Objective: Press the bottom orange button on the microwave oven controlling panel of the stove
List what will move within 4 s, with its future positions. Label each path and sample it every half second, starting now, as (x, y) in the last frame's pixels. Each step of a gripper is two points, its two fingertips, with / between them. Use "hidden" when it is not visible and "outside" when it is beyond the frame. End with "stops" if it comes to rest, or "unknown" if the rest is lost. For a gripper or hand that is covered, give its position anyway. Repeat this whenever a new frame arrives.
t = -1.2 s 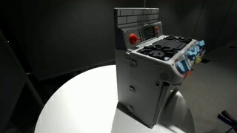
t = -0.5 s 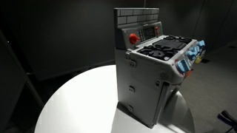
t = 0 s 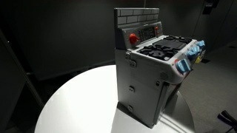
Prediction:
black robot gripper: (206, 14)/(214, 7) (190, 18)/(199, 13) (173, 23)/(183, 18) (161, 27)/(172, 23) (159, 28)/(170, 24) (159, 29)/(169, 25) (168, 25)/(178, 22) (178, 21)/(187, 18) (185, 18)/(194, 16)

